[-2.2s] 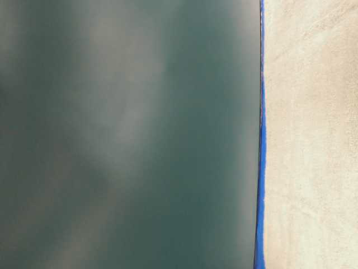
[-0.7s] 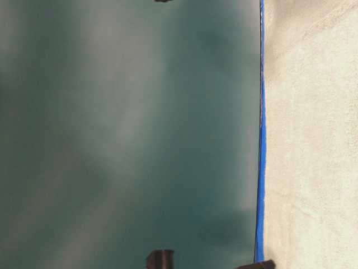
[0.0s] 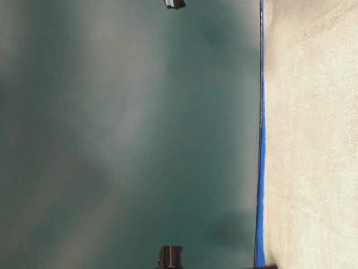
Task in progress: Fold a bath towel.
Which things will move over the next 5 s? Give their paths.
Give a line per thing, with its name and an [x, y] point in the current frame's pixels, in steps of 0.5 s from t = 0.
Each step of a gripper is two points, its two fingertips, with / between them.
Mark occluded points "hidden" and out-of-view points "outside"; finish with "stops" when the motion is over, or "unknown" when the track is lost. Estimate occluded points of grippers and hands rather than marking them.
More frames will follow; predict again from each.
pale green bath towel: [319, 134] [300, 134] [293, 135] [332, 136] [342, 134] [348, 134] [348, 134] [348, 134] [348, 134] [348, 134] [342, 142]

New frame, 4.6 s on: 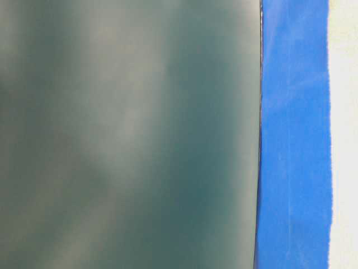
pale green bath towel: [348, 134] [341, 143] [257, 133] [220, 144] [182, 154] [233, 140] [282, 125] [314, 109] [319, 106] stops
right gripper: outside outside outside outside outside outside outside [228, 76]/[229, 72] [234, 63]/[234, 59] [263, 15]/[264, 12] [281, 6]/[282, 3]

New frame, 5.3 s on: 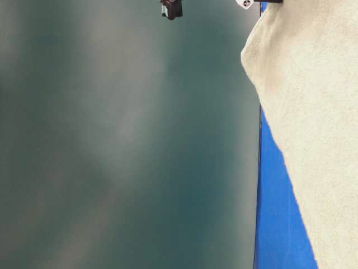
pale green bath towel: [319, 106] [319, 117] [320, 130] [324, 143] [324, 142] [323, 141] [323, 141] [323, 141] [323, 141] [323, 141] [314, 148]
right gripper: [282, 1]/[282, 0] [290, 51]/[292, 48] [304, 101]/[307, 95] [335, 141]/[338, 135] [317, 147]/[319, 136] [244, 66]/[239, 50] [237, 6]/[240, 1] [238, 4]/[241, 0] outside outside outside

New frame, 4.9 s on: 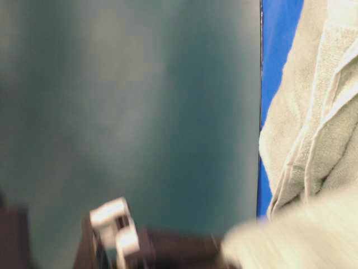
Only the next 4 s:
pale green bath towel: [316, 150] [305, 137] [307, 124] [305, 125] stops
left gripper: [238, 244]/[241, 263] [241, 103]/[246, 111] [254, 76]/[263, 85] [211, 83]/[240, 103] [143, 140]/[168, 159] [87, 178]/[105, 196] outside outside outside

